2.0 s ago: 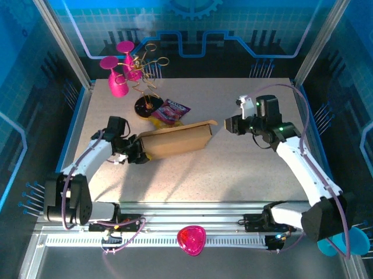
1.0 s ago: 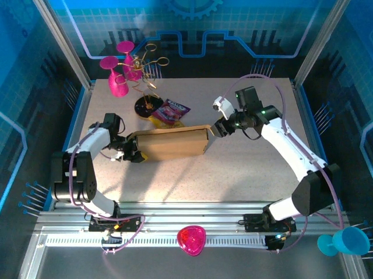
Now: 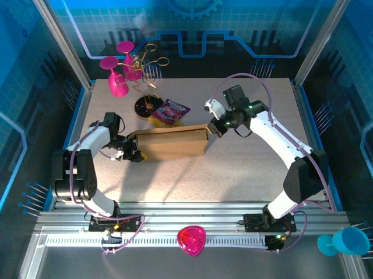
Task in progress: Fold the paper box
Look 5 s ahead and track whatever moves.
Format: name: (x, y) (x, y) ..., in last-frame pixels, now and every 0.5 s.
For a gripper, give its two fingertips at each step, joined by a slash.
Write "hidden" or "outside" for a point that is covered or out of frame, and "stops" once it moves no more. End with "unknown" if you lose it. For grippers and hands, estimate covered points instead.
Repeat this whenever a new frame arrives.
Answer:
robot's left gripper: (146, 158)/(146, 149) (146, 158)/(146, 149) (146, 159)/(146, 150) (147, 159)/(146, 150) (140, 161)/(139, 142) (133, 165)/(133, 145) (112, 154)/(116, 144) (122, 137)/(133, 134) (124, 137)/(133, 136) (132, 134)/(134, 133) (135, 132)/(135, 132)
robot's right gripper: (209, 129)/(209, 128) (208, 129)/(208, 129) (205, 128)/(206, 128) (205, 128)/(205, 128) (203, 128)/(203, 128) (199, 123)/(200, 123) (200, 123)/(200, 123) (201, 125)/(201, 125) (201, 125)/(201, 125) (202, 127)/(203, 127) (205, 128)/(205, 128)

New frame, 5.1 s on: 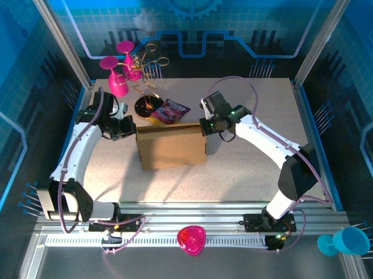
brown cardboard box: (171, 146) (172, 144) (174, 144) (177, 144) (180, 144) (181, 138) (182, 140) (182, 141) (183, 141) stops
robot's left gripper: (136, 132)/(136, 132) (137, 128)/(137, 128) (139, 127)/(139, 127) (142, 130)/(142, 130) (145, 130)/(145, 130) (146, 132)/(146, 132) (147, 133)/(147, 133) (147, 132)/(147, 132) stops
robot's right gripper: (205, 127)/(205, 127) (206, 126)/(206, 126) (207, 126)/(207, 126) (209, 128)/(211, 127) (210, 129)/(214, 129) (210, 129)/(220, 131) (204, 121)/(216, 134) (190, 119)/(200, 139) (192, 115)/(200, 136) (197, 120)/(204, 140) (196, 123)/(202, 138)

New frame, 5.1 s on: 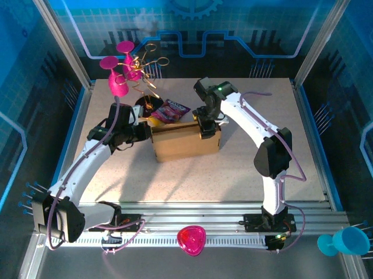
robot's left gripper: (150, 132)/(150, 132) (151, 130)/(151, 130) (152, 131)/(152, 131) (153, 129)/(153, 129) (154, 127)/(154, 127) (154, 127)/(154, 127) (155, 129)/(155, 129) (155, 133)/(155, 133) (156, 134)/(156, 134) (156, 135)/(156, 135) (156, 138)/(157, 138)

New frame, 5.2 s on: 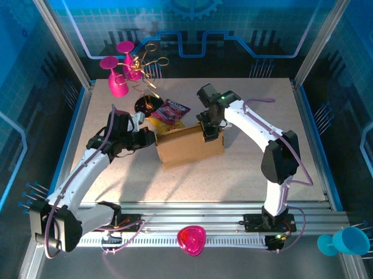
robot's left gripper: (156, 138)/(156, 138) (156, 139)/(157, 139) (156, 143)/(158, 142) (144, 142)/(155, 134) (150, 146)/(155, 133) (154, 146)/(156, 139) (154, 146)/(156, 141) (155, 147)/(156, 143) (158, 149)/(159, 147) (158, 151)/(160, 149) (153, 158)/(160, 150)

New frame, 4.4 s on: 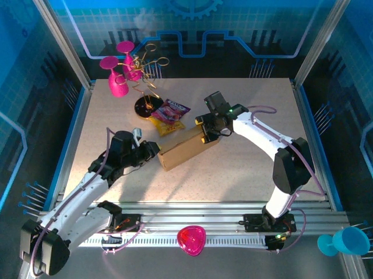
brown cardboard box: (187, 147) (185, 146) (184, 144) (182, 144) (182, 143) (181, 142) (180, 140) (180, 137) (181, 134) (181, 133) (192, 144)
robot's left gripper: (158, 151)/(160, 149) (153, 156)/(161, 150) (157, 159)/(162, 152) (153, 153)/(158, 144) (154, 155)/(157, 148) (155, 152)/(156, 149) (155, 150)/(155, 150) (156, 148)/(156, 148) (156, 148)/(156, 148) (157, 147)/(157, 147) (169, 168)/(172, 166)
robot's right gripper: (198, 126)/(202, 139) (196, 126)/(201, 138) (194, 124)/(198, 136) (194, 124)/(198, 136) (193, 124)/(197, 136) (193, 123)/(197, 135) (197, 114)/(206, 132) (212, 108)/(217, 120) (208, 111)/(212, 119) (210, 112)/(213, 118) (239, 125)/(245, 133)

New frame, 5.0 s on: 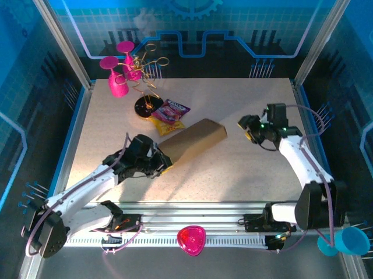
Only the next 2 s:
robot's left gripper: (169, 167)/(172, 165) (137, 154)/(151, 141) (107, 159)/(128, 154) (112, 139)/(131, 135) (119, 131)/(137, 130)
robot's right gripper: (239, 124)/(245, 133) (257, 125)/(275, 137) (249, 139)/(270, 139) (244, 133)/(264, 132) (244, 130)/(264, 129)

